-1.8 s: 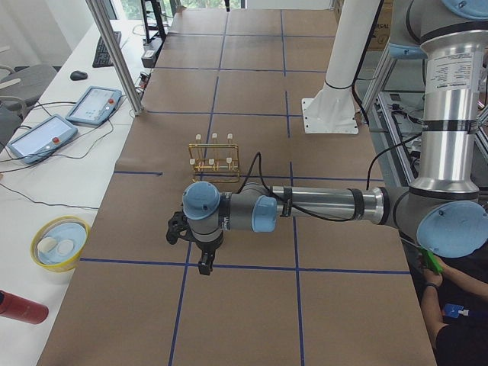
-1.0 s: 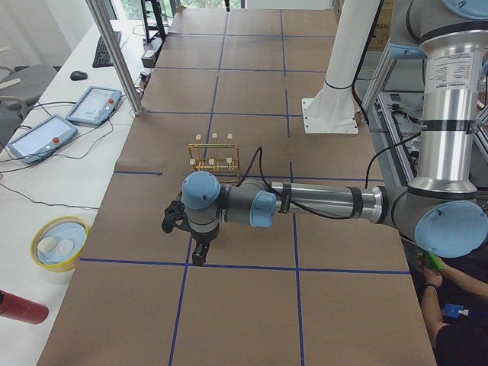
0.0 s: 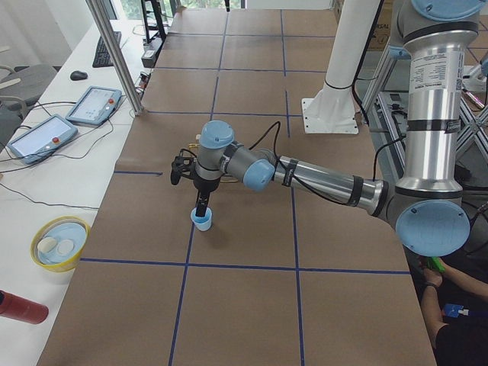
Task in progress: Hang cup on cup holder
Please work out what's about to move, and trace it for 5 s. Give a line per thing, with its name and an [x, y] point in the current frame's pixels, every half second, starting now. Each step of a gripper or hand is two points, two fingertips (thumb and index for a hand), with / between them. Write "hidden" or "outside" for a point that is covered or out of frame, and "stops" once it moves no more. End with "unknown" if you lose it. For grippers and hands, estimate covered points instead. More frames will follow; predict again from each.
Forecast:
human hand on the right: [433, 262]/[425, 257] [432, 260]/[425, 255] [432, 259]/[424, 254] [432, 260]/[424, 254] [430, 258]/[423, 252] [427, 252]/[418, 246] [425, 249]/[417, 243] [424, 247]/[417, 241] [423, 246]/[416, 238] [422, 245]/[415, 235] [421, 243]/[413, 232]
robot's left gripper: [199, 216]/[203, 194] [205, 216]/[208, 196] [212, 215]/[213, 195] [214, 213]/[212, 194] [215, 215]/[211, 196] [221, 221]/[215, 202] [217, 222]/[210, 203] [213, 222]/[207, 203] [210, 225]/[204, 206] [209, 226]/[203, 207] [209, 230]/[203, 212]

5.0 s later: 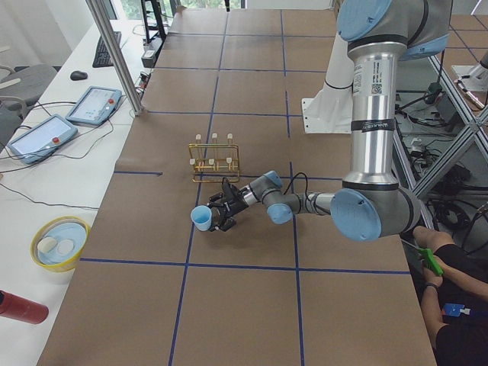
light blue cup: [201, 218] [201, 219] [201, 219] [201, 219] [201, 219] [201, 220] [200, 222] [192, 216] [194, 198] [199, 178] [203, 166]
human hand on the right: [421, 243]/[413, 232] [421, 243]/[413, 232] [421, 243]/[413, 232] [421, 243]/[413, 231] [421, 242]/[413, 231] [421, 242]/[413, 231] [421, 242]/[413, 231] [421, 242]/[413, 231] [424, 246]/[416, 237] [429, 251]/[420, 243] [430, 254]/[421, 246]
robot's left gripper: [209, 230]/[203, 212] [210, 233]/[203, 215] [209, 234]/[203, 216] [208, 233]/[202, 215] [206, 233]/[200, 215] [205, 235]/[198, 217] [201, 234]/[196, 220] [191, 229]/[187, 216] [191, 206]/[187, 191] [196, 187]/[193, 169] [200, 167]/[197, 151]

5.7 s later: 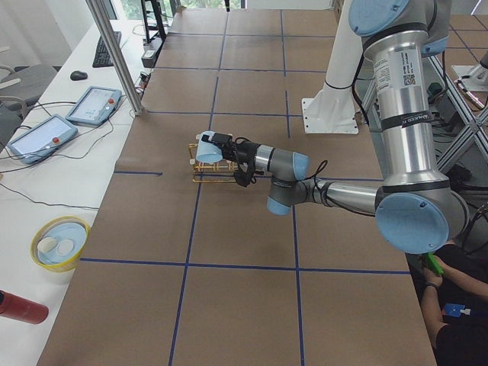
light blue cup: [208, 148] [212, 149] [215, 149] [220, 150] [227, 152] [234, 153] [233, 151] [232, 148] [230, 148] [227, 150] [225, 152]
human hand on the right: [431, 257]/[423, 250] [430, 255]/[422, 248] [429, 253]/[421, 246] [427, 250]/[419, 242] [424, 247]/[416, 237] [421, 243]/[413, 232] stops
robot's left gripper: [208, 148]/[202, 138] [211, 143]/[204, 140] [214, 141]/[205, 145] [221, 142]/[213, 151] [226, 144]/[221, 154] [231, 145]/[227, 157] [232, 142]/[228, 153] [230, 140]/[226, 152] [228, 143]/[224, 154] [224, 141]/[221, 152] [223, 144]/[219, 155]

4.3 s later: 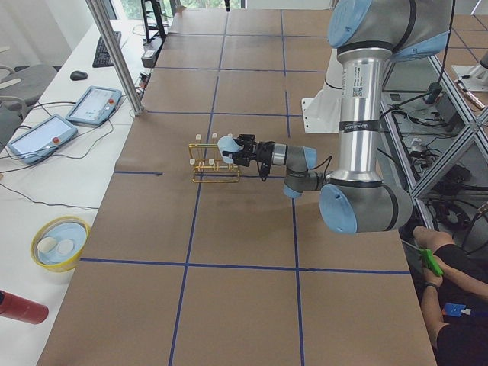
light blue cup: [228, 149] [226, 151] [225, 153] [225, 154] [228, 159] [230, 164] [231, 165] [231, 165] [231, 165] [231, 165] hidden
human hand on the right: [421, 243]/[413, 232] [421, 243]/[413, 232] [421, 243]/[413, 232] [421, 243]/[413, 232] [421, 243]/[413, 232] [421, 243]/[413, 232] [421, 243]/[413, 232] [421, 244]/[414, 233] [422, 245]/[415, 235] [424, 247]/[416, 238] [426, 249]/[418, 241]
robot's left gripper: [226, 141]/[222, 153] [223, 143]/[219, 154] [222, 146]/[219, 156] [223, 145]/[219, 156] [225, 139]/[220, 154] [225, 133]/[218, 146] [226, 139]/[219, 145] [227, 138]/[220, 135] [220, 140]/[217, 127] [207, 146]/[207, 126] [185, 160]/[185, 135]

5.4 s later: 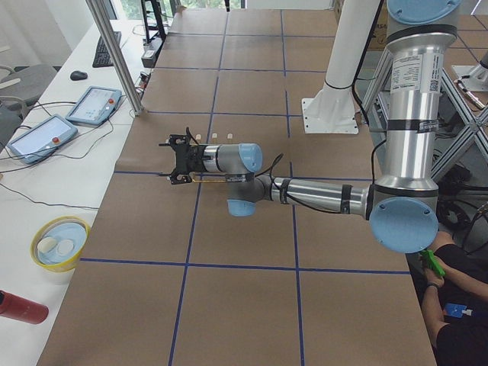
human hand on the right: [428, 250]/[419, 243] [429, 254]/[421, 248] [431, 258]/[422, 253] stops
robot's left gripper: [162, 174]/[162, 147] [152, 197]/[152, 172] [161, 219]/[164, 194] [166, 244]/[173, 219] [177, 263]/[186, 238] [196, 269]/[204, 243] [207, 266]/[213, 239] [208, 267]/[213, 240] [206, 265]/[212, 238] [206, 264]/[212, 237] [211, 265]/[217, 238]

